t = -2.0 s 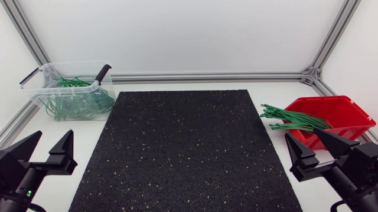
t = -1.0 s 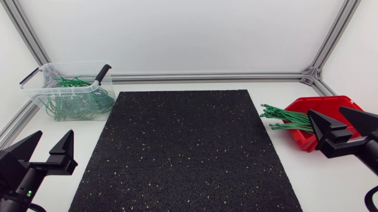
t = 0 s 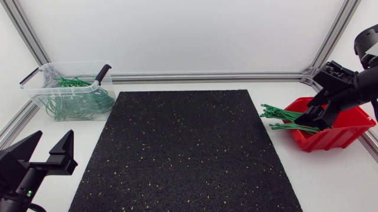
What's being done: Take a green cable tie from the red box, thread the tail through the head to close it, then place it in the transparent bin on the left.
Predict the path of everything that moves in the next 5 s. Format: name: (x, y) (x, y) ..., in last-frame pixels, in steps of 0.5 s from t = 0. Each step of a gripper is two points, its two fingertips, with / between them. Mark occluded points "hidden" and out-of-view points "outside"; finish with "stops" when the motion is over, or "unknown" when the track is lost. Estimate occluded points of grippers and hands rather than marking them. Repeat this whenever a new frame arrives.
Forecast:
green cable tie: (301, 127) (301, 127) (301, 127) (301, 127) (303, 129) (314, 123) (322, 114) (314, 125) (308, 133) stops
robot's right gripper: (292, 123)/(307, 106) (289, 138)/(293, 116) (284, 131)/(287, 116) (281, 130)/(282, 123) (284, 129)/(284, 128) (291, 119)/(291, 119) (298, 96)/(298, 96) (286, 124)/(286, 124) (293, 141)/(296, 125) (295, 145)/(298, 130) (294, 139)/(295, 133)

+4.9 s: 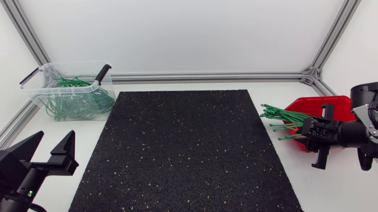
green cable tie: (308, 133) (308, 133) (308, 133) (309, 134) (312, 131) (316, 121) (309, 120) (281, 145) (250, 157) (229, 153) (222, 152)
robot's left gripper: (44, 132)/(77, 132) (45, 132)/(78, 132) (46, 132)/(79, 132) (46, 132)/(79, 132) (46, 132)/(79, 132) (46, 132)/(79, 132) (45, 132)/(78, 131) (50, 133)/(82, 134) (62, 140)/(86, 139) (92, 129)/(113, 136) (131, 103)/(150, 107)
robot's right gripper: (294, 141)/(295, 134) (294, 139)/(295, 135) (292, 139)/(293, 135) (291, 138)/(292, 135) (294, 133)/(294, 133) (297, 119)/(297, 119) (292, 96)/(292, 96) (256, 113)/(256, 113) (223, 125)/(223, 125) (205, 125)/(205, 125) (200, 117)/(200, 117)

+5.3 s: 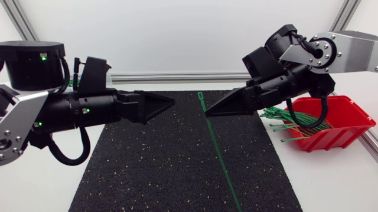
green cable tie: (220, 153) (216, 150) (213, 147) (211, 144) (210, 144) (209, 144) (203, 147) (189, 147) (173, 144) (169, 146) (165, 145)
robot's left gripper: (157, 100)/(177, 103) (178, 93)/(197, 94) (191, 93)/(209, 95) (193, 92)/(203, 92) (195, 92)/(200, 92) (197, 92)/(198, 92) (197, 94)/(197, 94) (188, 91)/(188, 91) (175, 98)/(175, 98) (170, 99)/(170, 99) (162, 97)/(162, 97)
robot's right gripper: (203, 115)/(203, 115) (202, 107)/(202, 107) (198, 103)/(198, 103) (196, 102)/(196, 102) (195, 101)/(195, 101) (195, 101)/(195, 101) (190, 105)/(190, 105) (189, 113)/(190, 108) (196, 125)/(197, 109) (203, 144)/(207, 117) (201, 120)/(203, 90)

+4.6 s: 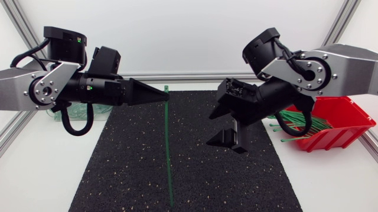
green cable tie: (168, 146) (164, 144) (160, 143) (157, 142) (157, 145) (157, 147) (158, 149) (160, 151) (162, 153) (165, 158) (167, 165)
robot's left gripper: (170, 99)/(170, 99) (160, 94)/(160, 94) (157, 83)/(157, 83) (154, 85)/(154, 85) (155, 88)/(155, 88) (156, 90)/(156, 89) (158, 91)/(158, 91) (158, 91)/(158, 91) (157, 97)/(157, 97) (156, 108)/(156, 108) (160, 109)/(160, 109)
robot's right gripper: (205, 147)/(208, 119) (200, 118)/(203, 87) (183, 119)/(178, 89) (165, 149)/(150, 133) (162, 182)/(147, 174) (163, 194)/(150, 187) (162, 194)/(155, 191) (161, 193)/(159, 192) (165, 200)/(165, 200) (158, 198)/(158, 198) (164, 209)/(164, 209)

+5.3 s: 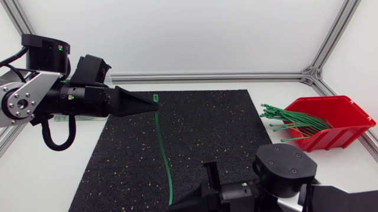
green cable tie: (167, 165) (168, 171) (172, 184) (168, 194) (158, 192) (153, 183) (160, 174) (166, 172) (170, 167) (171, 165) (171, 164)
robot's left gripper: (160, 109)/(160, 109) (162, 113)/(162, 113) (162, 120)/(162, 120) (167, 126)/(167, 126) (159, 128)/(159, 128) (160, 130)/(160, 130) (159, 122)/(159, 122) (159, 120)/(159, 121) (163, 119)/(164, 120) stops
robot's right gripper: (165, 210)/(165, 210) outside outside outside (120, 203)/(120, 203) (128, 138)/(128, 138) (136, 158)/(136, 158) (150, 148)/(150, 148) (153, 144)/(153, 144) (155, 141)/(155, 141) (154, 139)/(154, 139)

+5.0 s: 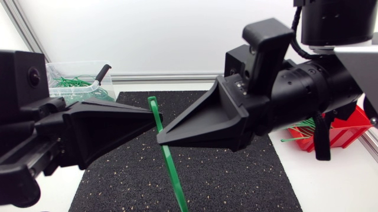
green cable tie: (171, 164) (171, 160) (172, 156) (171, 151) (169, 146) (173, 148) (178, 152) (181, 155) (184, 157) (181, 152) (151, 108)
robot's left gripper: (164, 121)/(164, 121) (166, 124)/(167, 125) (164, 122)/(165, 123) (165, 124)/(165, 125) (167, 123)/(167, 125) (174, 130)/(175, 133) (174, 130)/(175, 132) (173, 129)/(174, 131) (179, 140)/(181, 142) (186, 158)/(187, 161) (129, 92)/(130, 93)
robot's right gripper: (154, 139)/(154, 139) (150, 119)/(150, 119) (146, 105)/(146, 105) (152, 84)/(158, 104) (171, 80)/(175, 96) (169, 82)/(172, 97) (162, 93)/(165, 105) (157, 109)/(160, 116) (159, 110)/(159, 111) (157, 116)/(157, 116) (168, 118)/(184, 120)

